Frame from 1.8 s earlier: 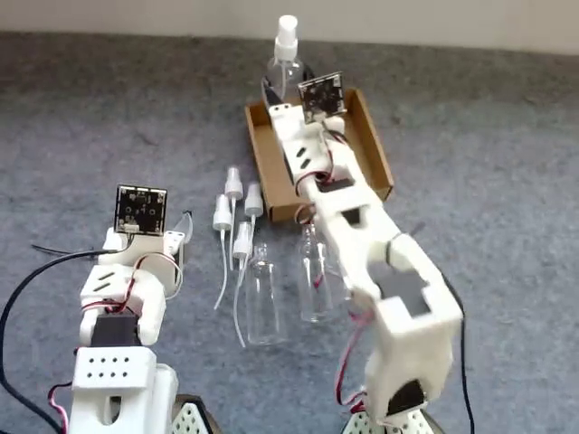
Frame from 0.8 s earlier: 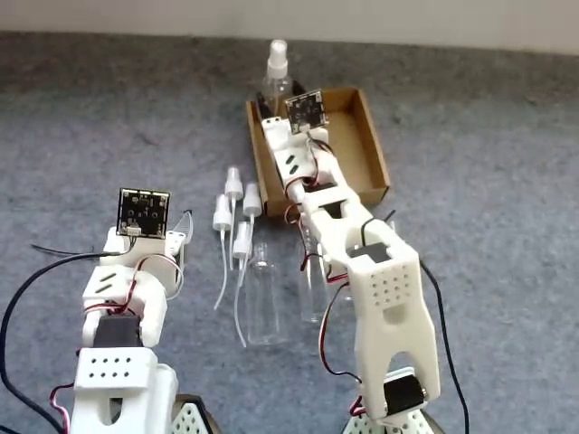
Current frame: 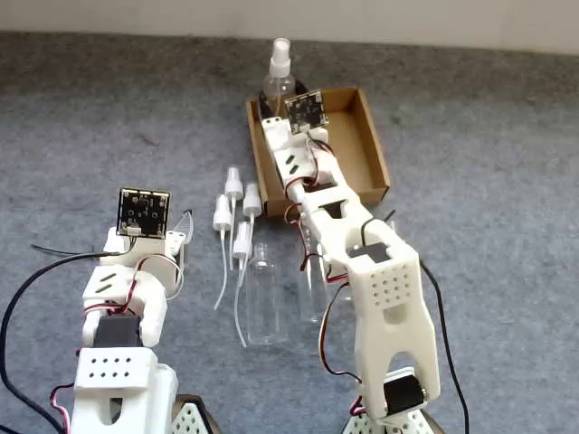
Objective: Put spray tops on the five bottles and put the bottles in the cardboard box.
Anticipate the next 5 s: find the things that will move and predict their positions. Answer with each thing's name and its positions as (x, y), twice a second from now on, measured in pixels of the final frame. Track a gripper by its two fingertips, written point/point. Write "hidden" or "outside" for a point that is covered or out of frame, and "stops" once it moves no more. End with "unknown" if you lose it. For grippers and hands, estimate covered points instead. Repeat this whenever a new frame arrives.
clear plastic bottle: (396, 273) (396, 273) (396, 273) (396, 273) hidden hidden (396, 273) (399, 274) (413, 279) (422, 282) hidden
right gripper: (261, 91)/(298, 80) (261, 93)/(299, 81) (258, 73)/(296, 63) (254, 52)/(293, 45) (280, 114)/(320, 104) (312, 175)/(353, 164) (365, 225)/(402, 220) (387, 249)/(422, 249) (401, 262)/(435, 266) (437, 270)/(469, 280) (478, 268)/(508, 283)

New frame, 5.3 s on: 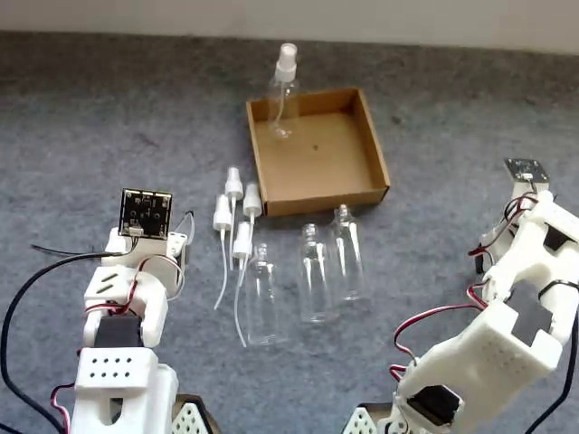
clear plastic bottle: hidden hidden hidden hidden (471, 244) (451, 220) hidden hidden hidden hidden (286, 234)
white spray top with tube: (223, 240) (223, 240) (223, 240) (223, 240) (223, 240) (223, 240) (223, 240) (216, 244) (201, 221) (183, 176) (165, 131)
left gripper: (159, 210)/(191, 212) (159, 210)/(192, 212) (161, 210)/(193, 212) (161, 210)/(194, 212) (162, 214)/(194, 218) (159, 212)/(193, 216) (172, 208)/(203, 210) (192, 210)/(214, 212) (186, 182)/(208, 183) (163, 129)/(194, 131) (139, 77)/(179, 78)
right gripper: (480, 267)/(510, 281) (485, 256)/(514, 270) (482, 255)/(512, 270) (478, 254)/(510, 269) (465, 236)/(499, 249) (431, 199)/(471, 204) (393, 215)/(435, 207) (382, 235)/(423, 222) (353, 234)/(396, 219) (304, 232)/(347, 215) (254, 230)/(299, 212)

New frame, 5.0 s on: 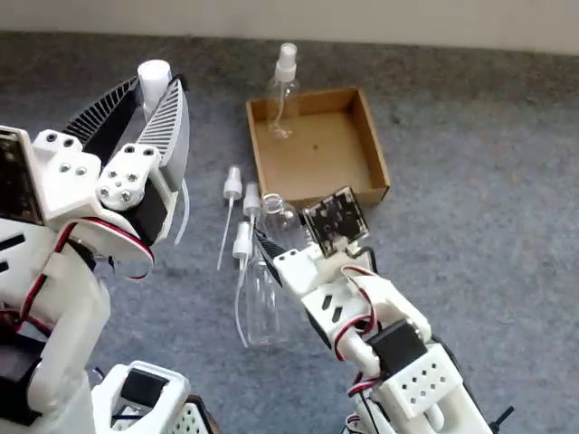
clear plastic bottle: (286, 234) (286, 240) (288, 240) (297, 238) (306, 236) (306, 236) (304, 235) (301, 233) (300, 233) (311, 227) (326, 220)
white spray top with tube: (165, 131) (280, 113) (318, 113) (308, 140) (298, 166) (299, 192) (297, 199) (298, 198) (298, 198) (311, 192) (327, 184)
left gripper: (139, 77)/(179, 78) (272, 58)/(308, 67) (328, 59)/(363, 71) (313, 90)/(343, 102) (297, 121)/(324, 132) (297, 154)/(324, 165) (287, 160)/(316, 172) (276, 145)/(309, 157) (268, 132)/(303, 141) (233, 138)/(270, 144) (192, 148)/(230, 151)
right gripper: (254, 230)/(299, 212) (259, 235)/(301, 212) (260, 235)/(303, 211) (269, 236)/(311, 209) (279, 238)/(319, 208) (281, 240)/(320, 209) (280, 239)/(320, 208) (277, 231)/(320, 205) (275, 224)/(320, 205) (288, 218)/(333, 201) (303, 214)/(348, 196)

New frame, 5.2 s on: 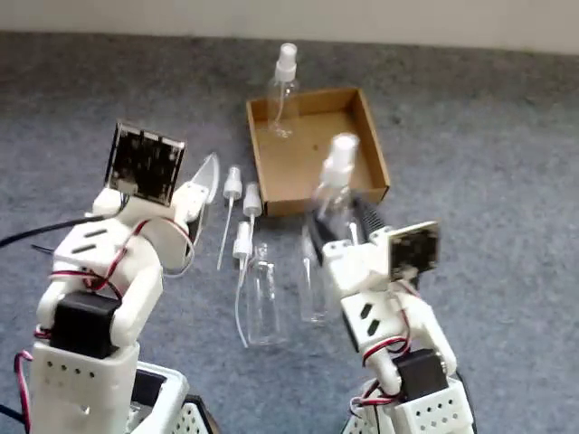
clear plastic bottle: (332, 217) (337, 159) (343, 100) (342, 89) (341, 89) (341, 89) (342, 90) (343, 91) stops
white spray top with tube: (334, 181) (341, 123) (349, 65) (347, 56) (344, 60) (344, 61) (346, 62) (348, 64) (351, 66) stops
left gripper: (175, 152)/(214, 154) (169, 177)/(203, 179) (162, 201)/(192, 205) stops
right gripper: (309, 212)/(355, 193) (316, 152)/(361, 140) (323, 92)/(368, 87) (323, 77)/(366, 73) (322, 73)/(362, 69) (323, 73)/(362, 70) (325, 74)/(363, 71) (327, 74)/(366, 73) (328, 75)/(370, 74) (329, 77)/(375, 75) (329, 85)/(377, 82)

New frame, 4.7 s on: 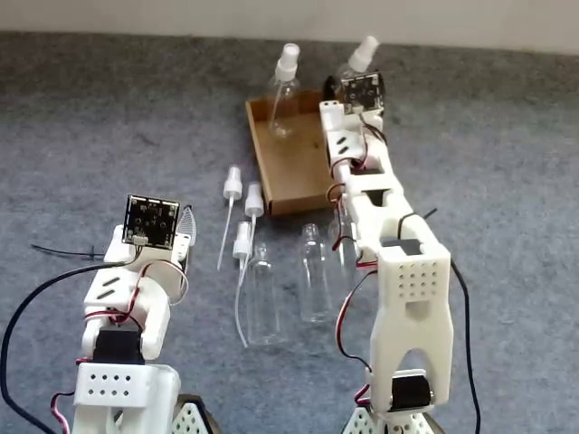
clear plastic bottle: (348, 254) (348, 254) (348, 254) (348, 254) (348, 254) (348, 254) (348, 254) (355, 266) (461, 285) (481, 293) (489, 293)
right gripper: (329, 77)/(377, 75) (329, 86)/(377, 83) (332, 75)/(380, 73) (342, 55)/(392, 54) (351, 35)/(403, 35) (360, 138)/(409, 136) (345, 236)/(385, 231) (335, 253)/(370, 246) (448, 267)/(481, 275) (466, 271)/(498, 283) (472, 268)/(504, 282)

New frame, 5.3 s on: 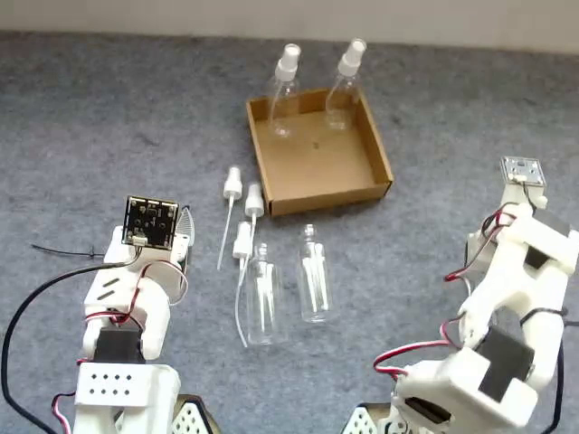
clear plastic bottle: (489, 289) hidden hidden hidden (472, 259) hidden hidden hidden hidden (348, 252) (327, 243)
white spray top with tube: (231, 207) (231, 207) (231, 207) (231, 207) (231, 207) (231, 207) (232, 206) (204, 191) (179, 187) (174, 217) (198, 194)
left gripper: (159, 204)/(187, 207) (159, 204)/(187, 207) (159, 204)/(187, 207) (159, 204)/(187, 207) (169, 199)/(196, 202) (195, 188)/(217, 190) (220, 177)/(239, 179) (198, 157)/(217, 159) (179, 146)/(198, 148) (176, 156)/(201, 160) (205, 124)/(235, 130)
right gripper: (471, 264)/(503, 278) (473, 262)/(504, 276) (472, 264)/(503, 278) (465, 251)/(497, 263) (443, 244)/(476, 250) (407, 260)/(442, 254) (371, 276)/(407, 258) (371, 276)/(407, 258) (362, 270)/(399, 252) (321, 243)/(360, 227) (304, 235)/(344, 220)

